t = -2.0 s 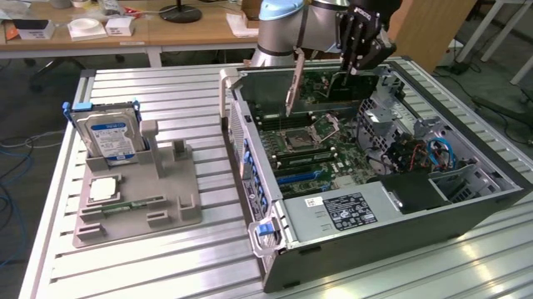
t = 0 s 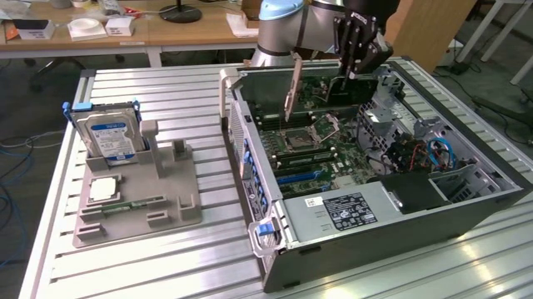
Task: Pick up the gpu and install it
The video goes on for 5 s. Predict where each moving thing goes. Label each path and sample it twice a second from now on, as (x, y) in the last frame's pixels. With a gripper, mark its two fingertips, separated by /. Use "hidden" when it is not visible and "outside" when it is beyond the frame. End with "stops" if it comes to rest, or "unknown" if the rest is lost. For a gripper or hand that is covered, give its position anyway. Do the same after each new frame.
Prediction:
graphics card: (333, 91) (334, 94) (333, 98) (332, 101) (331, 105) (330, 108) (329, 110) (329, 113) (330, 116) (330, 120) (330, 124)
gripper: (342, 86)/(346, 91) (343, 88)/(347, 93) (341, 92)/(345, 97) (340, 96)/(344, 102) (339, 100)/(343, 105) (338, 102)/(342, 108) (337, 104)/(340, 110) (338, 105)/(342, 111) (339, 108)/(343, 113) (341, 114)/(345, 120) (339, 118)/(343, 123)

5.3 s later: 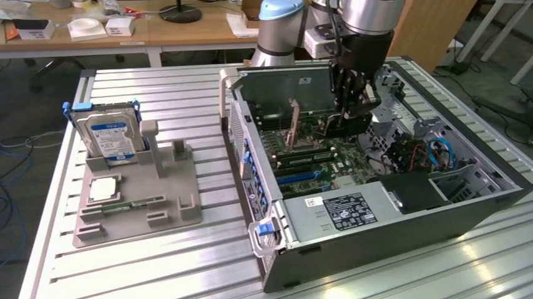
graphics card: (331, 126) (329, 131) (327, 135) (326, 139) (323, 143) (318, 146) (314, 148) (310, 151) (310, 154) (310, 156) (307, 158)
gripper: (339, 121)/(342, 126) (338, 125)/(342, 131) (337, 129)/(340, 135) (333, 133)/(337, 139) (332, 136)/(335, 142) (331, 139)/(334, 145) (324, 142)/(327, 148) (317, 145)/(320, 150) (318, 148)/(321, 154) (318, 151)/(321, 157) (312, 153)/(315, 159)

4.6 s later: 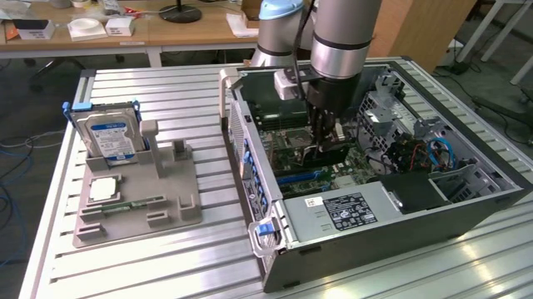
graphics card: (310, 157) (307, 159) (305, 160) (303, 161) (303, 162) (302, 164) stops
gripper: (316, 152)/(319, 158) (312, 153)/(315, 159) (311, 155)/(314, 161) (309, 156)/(311, 162) (308, 157)/(311, 163) (307, 159)/(310, 165) stops

